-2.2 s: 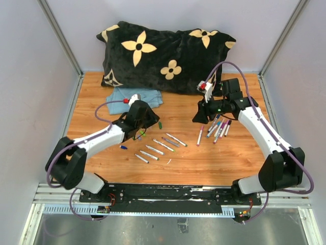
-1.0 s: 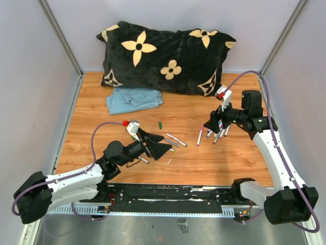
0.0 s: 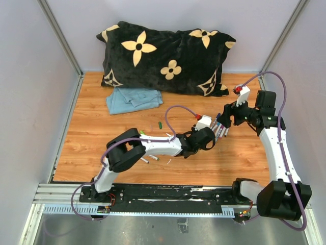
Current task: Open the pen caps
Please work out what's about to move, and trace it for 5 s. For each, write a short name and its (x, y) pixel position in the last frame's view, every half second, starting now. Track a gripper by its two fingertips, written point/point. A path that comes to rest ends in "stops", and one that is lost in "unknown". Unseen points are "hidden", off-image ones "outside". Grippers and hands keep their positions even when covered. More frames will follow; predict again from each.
pink pen cap: hidden hidden hidden hidden (190, 122) (186, 118) (184, 115) (185, 116) (183, 117) (182, 121) (182, 125)
robot's left gripper: (198, 138)/(205, 140) (197, 138)/(201, 139) (198, 138)/(200, 139) (191, 139)/(193, 139) (185, 136)/(186, 136) (179, 132)/(180, 132) (183, 131)/(184, 131) (184, 132)/(185, 132) (183, 134)/(189, 136) (169, 132)/(177, 140) (164, 131)/(170, 139)
robot's right gripper: (218, 119)/(229, 113) (218, 119)/(229, 113) (215, 119)/(225, 113) (213, 120)/(221, 114) (208, 122)/(214, 117) (193, 128)/(197, 124) (183, 128)/(186, 125) (182, 127)/(183, 127) (182, 128)/(183, 127) (184, 133)/(184, 132) (184, 135)/(184, 134)

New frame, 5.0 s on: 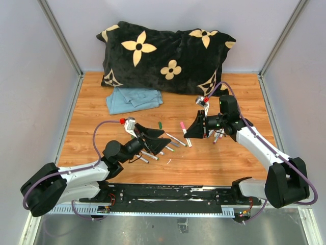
robot's left gripper: (164, 131)/(170, 139) (163, 130)/(169, 138) (164, 131)/(169, 138) (164, 131)/(168, 138) (163, 131)/(167, 137) (162, 129)/(165, 134) (162, 127)/(164, 131) (163, 126)/(165, 132) (168, 120)/(172, 126) (178, 124)/(180, 127) (183, 125)/(184, 125)

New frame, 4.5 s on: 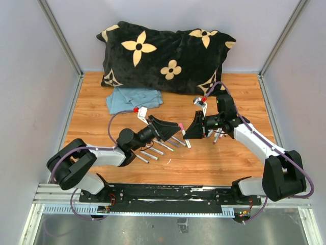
pink pen cap: (181, 126) (180, 125) (179, 124) (177, 123) (151, 105) (147, 119) (147, 129) (146, 133) (147, 133) (150, 133) (157, 133)
robot's left gripper: (177, 124)/(180, 127) (183, 124)/(184, 125) (183, 123)/(183, 123) (177, 120)/(178, 120) (143, 94)/(144, 94) (147, 120)/(148, 120) (143, 130)/(143, 130) (143, 131)/(144, 131) (145, 131)/(145, 131) (148, 132)/(148, 132) (156, 133)/(156, 133)
robot's right gripper: (183, 137)/(183, 136) (183, 137)/(183, 136) (183, 138)/(183, 135) (179, 138)/(179, 137) (179, 141)/(179, 140) (184, 132)/(184, 132) (182, 136)/(183, 135) (182, 138)/(184, 136) (182, 138)/(185, 134) (182, 133)/(185, 128) (183, 130)/(186, 125)

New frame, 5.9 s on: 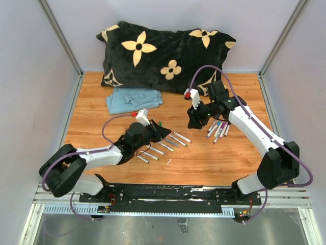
pink pen cap: (171, 134) hidden hidden hidden hidden (169, 124) stops
robot's left gripper: (169, 130)/(170, 130) (176, 118)/(177, 117) (167, 123)/(168, 123) (165, 123)/(166, 123) (163, 123)/(167, 121) (158, 120)/(164, 119) (160, 130)/(169, 130) (160, 132)/(170, 136) (163, 132)/(171, 136) (161, 132)/(169, 137) (158, 134)/(166, 139)
robot's right gripper: (188, 127)/(191, 121) (191, 125)/(194, 120) (192, 125)/(195, 120) (192, 124)/(195, 119) (193, 124)/(196, 119) (194, 124)/(197, 119) (200, 123)/(204, 117) (204, 121)/(208, 116) (209, 120)/(213, 115) (217, 121)/(223, 117) (221, 123)/(227, 120)

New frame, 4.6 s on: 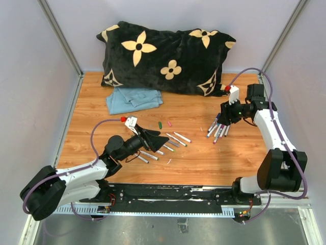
white marker with black tip: (227, 129) (227, 129) (227, 129) (228, 129) (229, 129) (233, 130) (235, 130) (237, 130) (224, 124) (209, 120) (195, 128)
black pen cap: hidden hidden hidden hidden hidden (231, 122) (233, 123) (235, 123) (221, 116) (206, 111) (191, 119)
robot's left gripper: (160, 132)/(168, 137) (158, 134)/(167, 139) (157, 134)/(165, 139) (156, 133)/(164, 139) (155, 134)/(163, 139) (155, 135)/(163, 140) (155, 135)/(162, 140) (158, 131)/(165, 138) (164, 131)/(170, 137) (175, 122)/(178, 128) (183, 116)/(186, 122)
robot's right gripper: (218, 121)/(224, 118) (221, 124)/(228, 121) (226, 128)/(231, 127) (226, 131)/(230, 131) (228, 131)/(232, 131) (233, 132)/(234, 132) (236, 132)/(238, 132) (237, 132)/(239, 132) (237, 127)/(238, 127) (207, 123)/(207, 122) (195, 131)/(194, 131)

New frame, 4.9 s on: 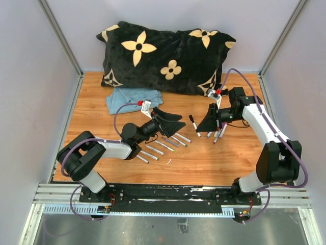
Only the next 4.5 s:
white marker with black tip: (196, 127) (192, 131) (191, 133) (191, 133) (190, 134) (188, 133) (187, 130) (187, 132) stops
robot's left gripper: (182, 117)/(185, 123) (187, 120)/(189, 124) (189, 122)/(190, 125) (189, 123)/(190, 124) (189, 122)/(190, 123) (165, 93)/(166, 93) (159, 110)/(160, 109) (148, 124)/(149, 124) (149, 126)/(150, 125) (162, 136)/(163, 135)
robot's right gripper: (196, 130)/(196, 129) (192, 134)/(192, 133) (191, 135)/(191, 135) (191, 136)/(190, 135) (187, 135)/(187, 135) (184, 136)/(184, 136) (188, 130)/(189, 130) (186, 133)/(187, 132) (186, 134)/(188, 131) (188, 127)/(191, 122)

